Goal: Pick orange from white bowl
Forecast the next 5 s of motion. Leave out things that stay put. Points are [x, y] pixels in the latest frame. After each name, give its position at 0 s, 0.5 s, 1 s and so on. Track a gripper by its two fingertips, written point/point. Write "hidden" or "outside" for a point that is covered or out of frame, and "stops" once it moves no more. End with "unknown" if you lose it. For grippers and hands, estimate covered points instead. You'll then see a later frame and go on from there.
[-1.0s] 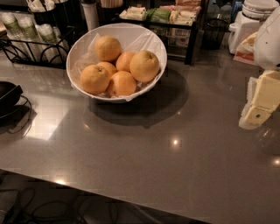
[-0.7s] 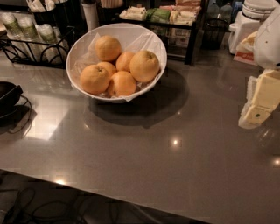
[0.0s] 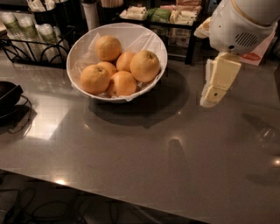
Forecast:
robot gripper: [205, 104]/[196, 34] [197, 102]/[188, 33] [189, 100]/[180, 31] [182, 99]/[174, 31] [170, 97]/[164, 31] [160, 94]/[156, 30] [158, 92]/[159, 30] [155, 89]/[159, 28] [148, 81]/[157, 24] [148, 81]/[157, 27] [146, 83]/[156, 34]

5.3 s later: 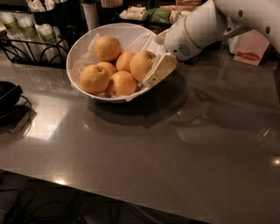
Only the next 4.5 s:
large orange: [144, 66] [144, 66] [144, 66] [144, 66] [144, 66] [144, 66] [144, 65] [144, 65] [147, 55] [150, 46]
robot gripper: [145, 84]/[155, 39] [142, 85]/[152, 41] [139, 83]/[148, 42] [138, 82]/[144, 45] [140, 85]/[143, 52] [140, 85]/[143, 53] [140, 83]/[143, 55] [140, 82]/[143, 55] [143, 74]/[146, 45] [146, 66]/[150, 36]

